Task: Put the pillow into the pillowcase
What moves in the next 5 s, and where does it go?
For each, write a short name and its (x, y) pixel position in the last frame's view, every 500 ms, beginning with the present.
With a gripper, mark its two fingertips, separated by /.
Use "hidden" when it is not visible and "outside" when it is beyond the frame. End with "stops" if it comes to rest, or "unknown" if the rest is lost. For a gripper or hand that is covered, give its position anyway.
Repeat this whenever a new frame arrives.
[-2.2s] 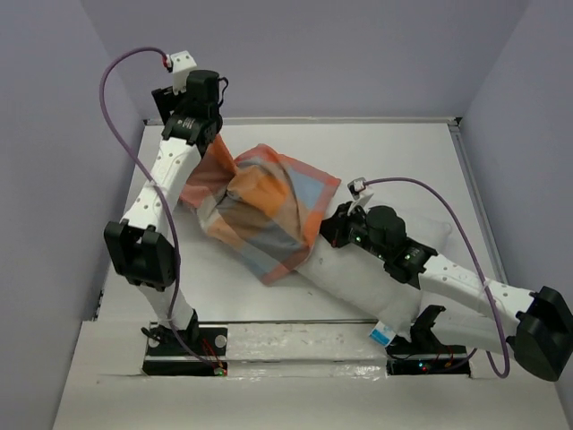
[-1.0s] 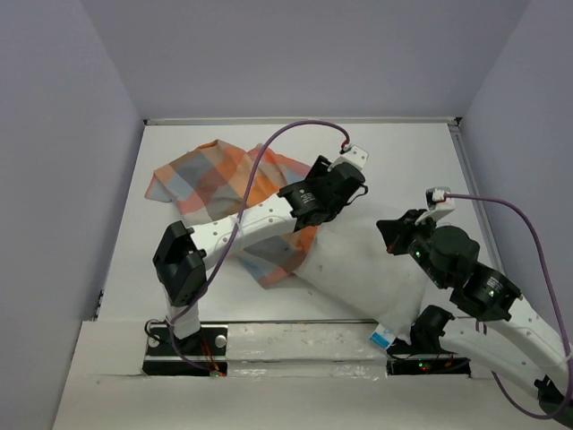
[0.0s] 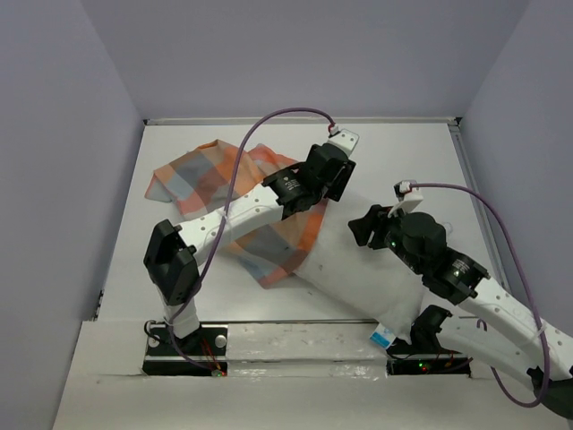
white pillow: (326, 236) (326, 236) (325, 235) (319, 230) (310, 218) (317, 215) (329, 210) (326, 211) (326, 211) (325, 210) (315, 204)
orange checked pillowcase: (245, 201) (245, 201) (246, 198) (247, 189) (254, 168) (263, 165) (270, 161) (269, 162) (269, 162) (268, 161) (260, 163)
robot's left gripper: (319, 174)/(338, 184) (320, 186)/(323, 188) (328, 176)/(328, 176) (343, 184)/(343, 184) (340, 180)/(340, 180) (340, 180)/(340, 180) (316, 196)/(345, 201) (257, 237)/(281, 239) (269, 216)/(285, 219) (278, 205)/(278, 205) (301, 202)/(301, 202)
robot's right gripper: (350, 220)/(365, 219) (352, 219)/(367, 217) (335, 209)/(361, 203) (322, 213)/(322, 213) (311, 184)/(311, 184) (324, 184)/(324, 184) (346, 162)/(357, 166) (328, 204)/(345, 200) (316, 233)/(337, 223) (312, 226)/(334, 217) (325, 195)/(325, 195)

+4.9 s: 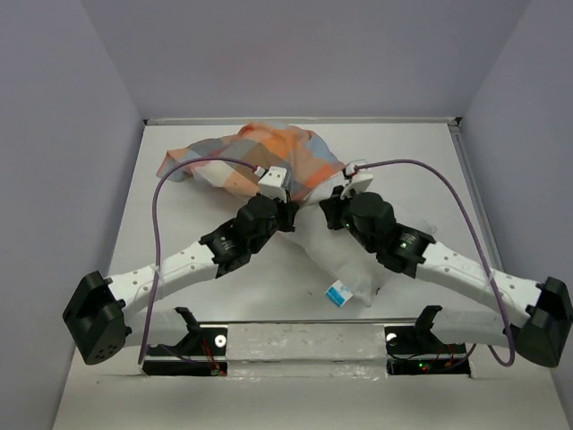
white pillow: (317, 204) (306, 202) (256, 269) (281, 216) (309, 182) (328, 163) (328, 163) (328, 163) (323, 166) (299, 187) (287, 208)
orange checked pillowcase: (261, 162) (249, 165) (179, 249) (214, 185) (228, 154) (251, 138) (251, 138) (251, 138) (248, 140) (241, 159) (230, 188)
robot's left gripper: (298, 205)/(298, 205) (298, 216)/(298, 216) (267, 205)/(267, 205) (292, 172)/(313, 172) (285, 146)/(318, 149) (255, 186)/(284, 189) (280, 152)/(305, 159) (282, 147)/(290, 149) (296, 151)/(296, 151) (351, 161)/(351, 161) (317, 211)/(317, 211)
robot's right gripper: (319, 201)/(319, 201) (300, 205)/(300, 205) (270, 244)/(270, 244) (313, 206)/(313, 206) (344, 147)/(363, 152) (345, 174)/(348, 173) (338, 200)/(351, 198) (335, 194)/(355, 190) (328, 183)/(328, 183) (320, 179)/(320, 179) (306, 211)/(306, 211)

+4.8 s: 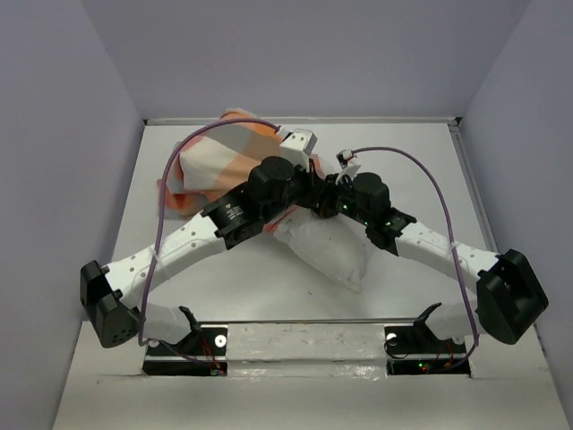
white pillow: (285, 199) (290, 218) (292, 220) (292, 220) (292, 220) (291, 227) (293, 225) (307, 211) (321, 197) stops
orange checked pillowcase: (236, 170) (224, 207) (227, 212) (227, 212) (227, 212) (227, 209) (239, 194) (262, 172) (286, 150) (286, 149) (286, 145)
robot's left gripper: (327, 185)/(327, 185) (285, 236)/(311, 243) (274, 162)/(302, 165) (274, 165)/(283, 168) (271, 164)/(271, 164) (301, 153)/(301, 153) (330, 173)/(330, 173) (337, 192)/(360, 193) (256, 227)/(281, 225) (269, 220)/(290, 222) (269, 204)/(281, 205)
robot's right gripper: (303, 196)/(303, 196) (302, 228)/(314, 226) (332, 185)/(332, 185) (327, 198)/(333, 196) (319, 190)/(342, 180) (301, 201)/(301, 201) (304, 186)/(304, 186) (334, 182)/(334, 182) (351, 164)/(366, 167) (315, 215)/(333, 207) (302, 227)/(324, 216)

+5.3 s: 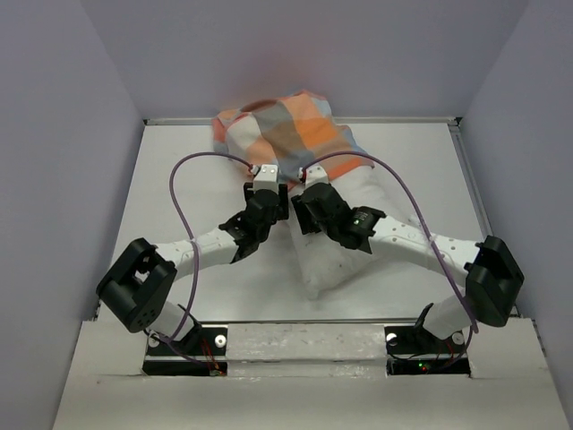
white pillow: (321, 194) (322, 192) (323, 192) (323, 192) (315, 186) (290, 195) (291, 209) (289, 221) (294, 216) (308, 195) (308, 195)
orange checked pillowcase: (286, 143) (287, 143) (289, 143) (289, 143) (281, 146) (233, 169) (223, 178) (225, 194) (242, 185) (269, 152) (269, 152)
robot's left gripper: (263, 197)/(283, 198) (282, 194)/(282, 194) (290, 198)/(292, 199) (288, 194)/(295, 196) (319, 205)/(319, 205) (304, 222)/(304, 222) (300, 235)/(300, 235) (281, 172)/(281, 172) (334, 130)/(357, 131) (344, 127)/(377, 135) (275, 119)/(322, 128)
robot's right gripper: (304, 215)/(319, 208) (326, 210)/(326, 210) (304, 209)/(329, 201) (327, 203)/(327, 203) (317, 193)/(317, 193) (308, 192)/(308, 192) (307, 206)/(307, 206) (298, 217)/(298, 217) (333, 191)/(333, 191) (368, 154)/(386, 165) (335, 192)/(347, 191)

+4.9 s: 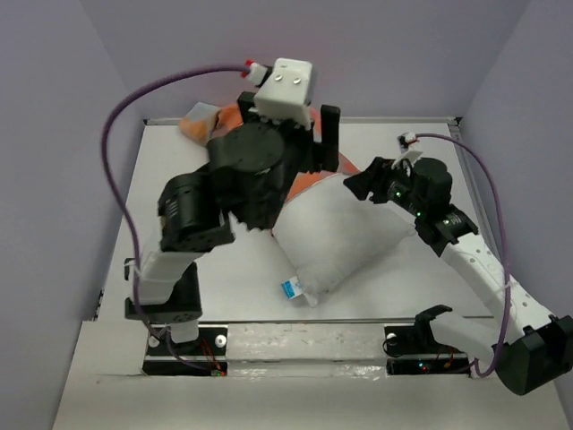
white pillow: (308, 195) (308, 195) (308, 195) (308, 195) (308, 195) (307, 193) (297, 189) (299, 195) (295, 191) (313, 183) (335, 185)
orange checked pillowcase: (269, 152) (269, 152) (269, 152) (269, 152) (269, 152) (268, 151) (242, 163) (242, 168) (250, 168) (288, 145) (307, 149)
robot's left gripper: (285, 111)/(331, 119) (307, 213)/(351, 229) (268, 178)/(304, 182) (290, 184)/(318, 195) (295, 176)/(317, 189) (302, 176)/(302, 176) (316, 182)/(316, 182) (325, 184)/(325, 184) (333, 185)/(333, 185) (337, 194)/(337, 194) (286, 210)/(311, 213)
robot's right gripper: (345, 181)/(358, 180) (329, 224)/(334, 222) (324, 231)/(337, 226) (343, 231)/(343, 231) (345, 232)/(365, 231) (345, 222)/(362, 225) (331, 186)/(350, 185) (319, 233)/(330, 229) (313, 207)/(313, 207) (309, 190)/(309, 190) (328, 202)/(328, 202)

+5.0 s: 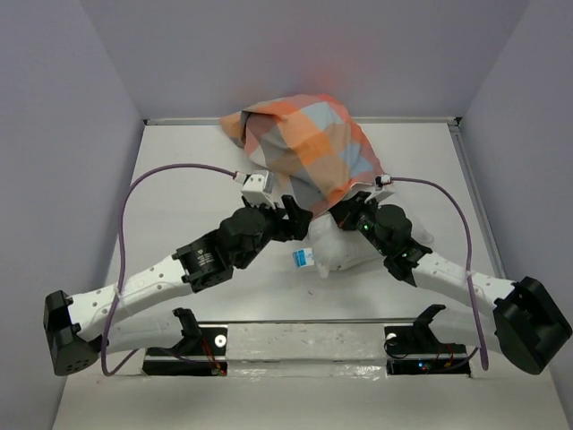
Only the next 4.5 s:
white pillow: (335, 185) (336, 189) (337, 189) (338, 180) (338, 183) (335, 184) (313, 197) (296, 208) stops
orange checked pillowcase: (307, 149) (309, 154) (309, 154) (308, 147) (310, 148) (308, 149) (292, 156) (279, 162) stops
robot's left gripper: (286, 210)/(311, 213) (288, 234)/(310, 242) (311, 232)/(311, 232) (320, 242)/(320, 242) (299, 222)/(319, 231) (306, 211)/(310, 212) (262, 218)/(262, 218) (240, 214)/(240, 214) (244, 214)/(244, 214) (244, 215)/(244, 215)
robot's right gripper: (328, 202)/(328, 202) (338, 210)/(338, 210) (339, 210)/(339, 210) (340, 189)/(340, 189) (344, 191)/(344, 191) (341, 195)/(341, 195) (274, 209)/(280, 207) (300, 229)/(317, 219) (329, 221)/(349, 214) (335, 198)/(354, 196)

